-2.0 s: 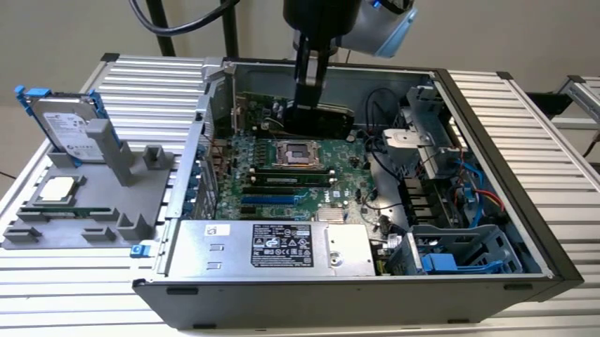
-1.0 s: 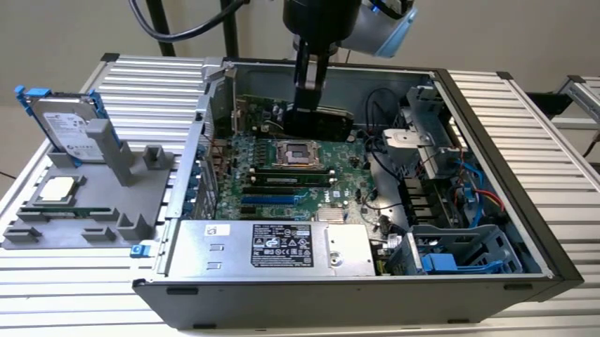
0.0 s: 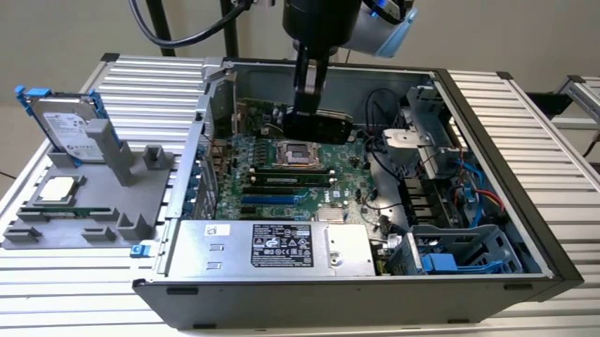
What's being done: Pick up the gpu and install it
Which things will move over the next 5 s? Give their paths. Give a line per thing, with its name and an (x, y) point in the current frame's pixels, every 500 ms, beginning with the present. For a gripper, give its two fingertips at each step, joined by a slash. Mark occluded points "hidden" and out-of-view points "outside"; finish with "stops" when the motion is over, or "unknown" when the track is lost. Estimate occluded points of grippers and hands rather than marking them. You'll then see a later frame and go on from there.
graphics card with black cooler: (292, 121) (292, 123) (292, 124) (292, 125) (292, 126) (292, 128) stops
gripper: (303, 120)/(303, 120) (302, 122)/(302, 122) (302, 124)/(302, 124) (302, 125)/(302, 125) (302, 126)/(302, 126) (302, 128)/(302, 128) stops

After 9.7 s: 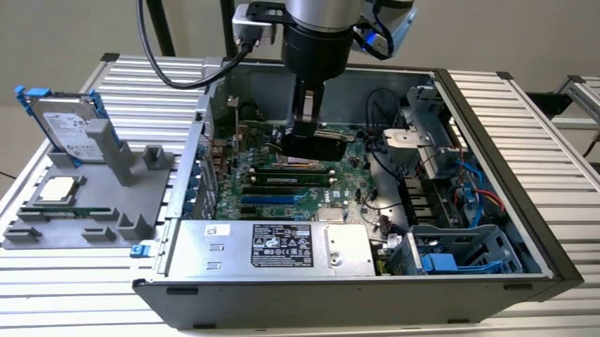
graphics card with black cooler: (290, 140) (289, 143) (289, 146) (289, 149) (289, 150) (288, 152) (287, 155) (286, 159) stops
gripper: (300, 139)/(300, 139) (300, 143)/(300, 143) (300, 147)/(300, 147) (300, 149)/(300, 149) (300, 150)/(300, 150) (299, 151)/(299, 151) (299, 154)/(299, 154) (297, 157)/(297, 157) stops

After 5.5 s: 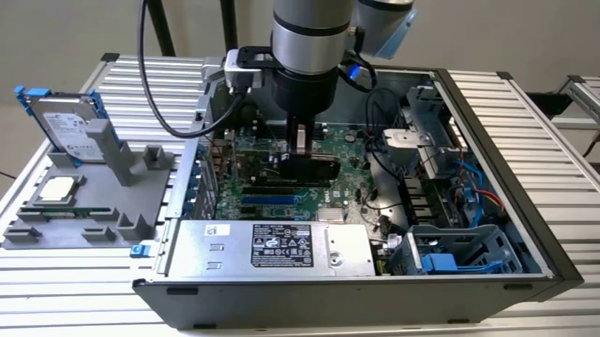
graphics card with black cooler: (284, 165) (283, 168) (279, 170) (274, 171) (271, 173) (269, 176) (267, 177) (265, 179) (263, 180) stops
gripper: (296, 163)/(296, 163) (295, 167)/(295, 167) (291, 170)/(291, 170) (287, 170)/(287, 170) (284, 172)/(284, 172) (282, 175)/(282, 175) (280, 177)/(280, 177) (278, 179)/(278, 179) (277, 180)/(277, 180) stops

